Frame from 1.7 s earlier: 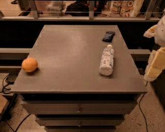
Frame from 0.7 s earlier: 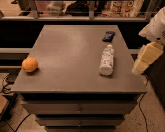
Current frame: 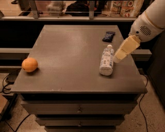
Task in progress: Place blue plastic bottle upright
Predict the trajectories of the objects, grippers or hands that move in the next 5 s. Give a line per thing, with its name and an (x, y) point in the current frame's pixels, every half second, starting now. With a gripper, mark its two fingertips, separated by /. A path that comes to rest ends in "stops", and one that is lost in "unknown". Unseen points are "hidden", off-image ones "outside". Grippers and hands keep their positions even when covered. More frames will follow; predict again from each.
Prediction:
clear plastic bottle with white and blue label: (107, 61) (107, 61) (107, 61) (107, 61) (107, 61) (107, 61) (107, 61) (107, 61) (107, 61) (110, 59) (112, 56)
robot gripper: (115, 61)/(129, 36) (107, 56)/(124, 36) (102, 53)/(121, 37) (100, 52)/(120, 39) (98, 53)/(121, 43) (97, 53)/(121, 46) (95, 53)/(121, 48) (94, 53)/(120, 49) (94, 54)/(116, 52) (99, 54)/(114, 50) (100, 50)/(112, 46)

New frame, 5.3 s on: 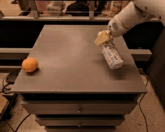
clear plastic bottle with white and blue label: (110, 51) (105, 41) (100, 30) (102, 32) (100, 34) (97, 34) (93, 34) (89, 38) (87, 40) (87, 43) (88, 44)
robot gripper: (96, 43)/(108, 38) (90, 35)/(99, 27) (85, 27)/(91, 15) (86, 29)/(92, 16) (86, 30)/(92, 17) (85, 30)/(90, 18) (83, 30)/(86, 18) (81, 35)/(83, 22) (80, 38)/(82, 25) (81, 40)/(84, 27) (81, 42)/(85, 29)

